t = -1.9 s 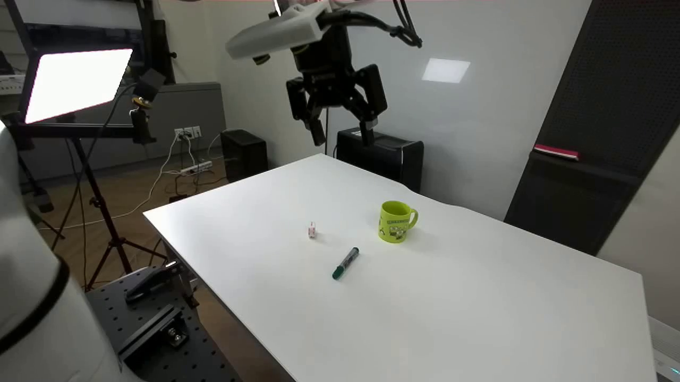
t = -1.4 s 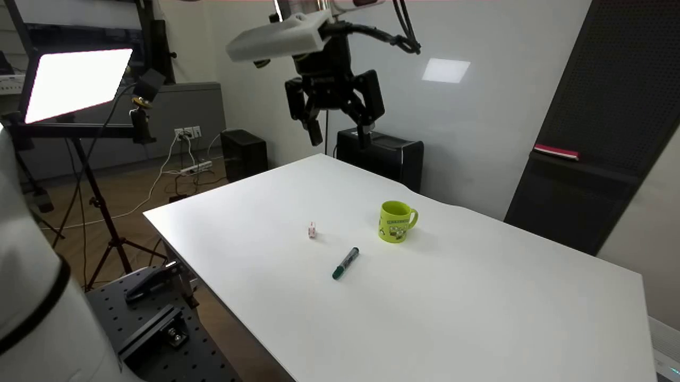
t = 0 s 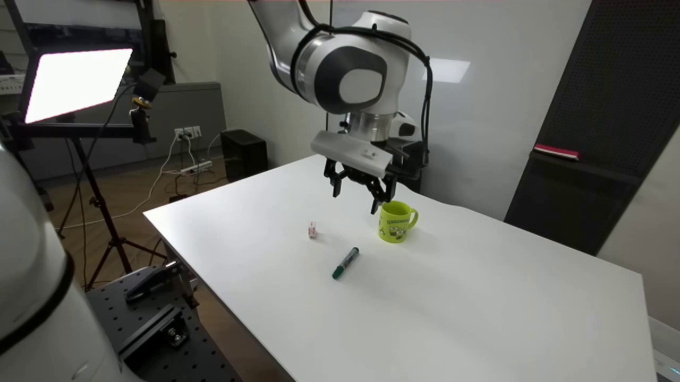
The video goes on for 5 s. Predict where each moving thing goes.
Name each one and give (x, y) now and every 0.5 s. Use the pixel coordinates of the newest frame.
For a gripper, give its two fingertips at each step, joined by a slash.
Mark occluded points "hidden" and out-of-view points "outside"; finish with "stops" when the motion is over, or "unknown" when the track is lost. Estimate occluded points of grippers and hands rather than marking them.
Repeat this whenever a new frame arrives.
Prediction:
gripper: (373, 211)/(339, 196) (360, 210)/(328, 199) (355, 233)/(325, 221) (354, 249)/(325, 235) (354, 249)/(325, 235) (366, 252)/(336, 239) (382, 255)/(352, 242) (384, 254)/(355, 243) (378, 252)/(350, 241) (374, 254)/(348, 243) (372, 255)/(345, 243)

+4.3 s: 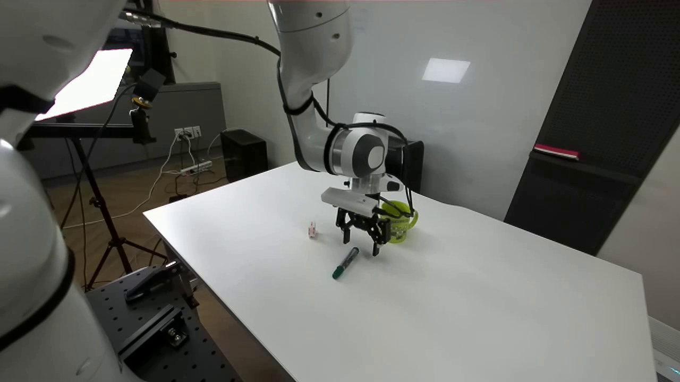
green-capped marker: (345, 263) (345, 263) (345, 263) (345, 263) (348, 265) (355, 262) (365, 251) (384, 231) (408, 210) (425, 197) (435, 189)
gripper: (375, 254)/(348, 243) (374, 254)/(347, 243) (369, 258)/(343, 246) (365, 260)/(346, 252) (361, 259)/(354, 256) (369, 260)/(362, 257) (378, 247)/(371, 244) (396, 227)/(388, 224) (428, 202)/(419, 200) (450, 181)/(442, 180) (452, 178)/(445, 176)

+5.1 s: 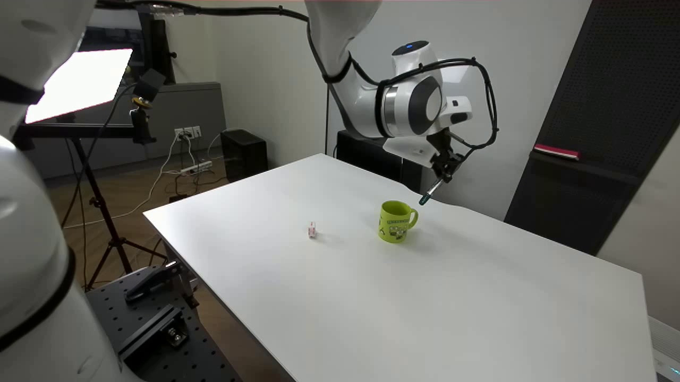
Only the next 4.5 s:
green-capped marker: (431, 191) (419, 190) (411, 192) (406, 198) (402, 203) (399, 208) stops
gripper: (448, 180)/(441, 177) (436, 180)/(430, 176) (427, 183)/(421, 180) (420, 188)/(414, 185) (417, 194)/(412, 191) (415, 200)/(408, 196) (421, 204)/(404, 195) (425, 197)/(405, 188) (414, 194)/(392, 184) (400, 197)/(376, 185)

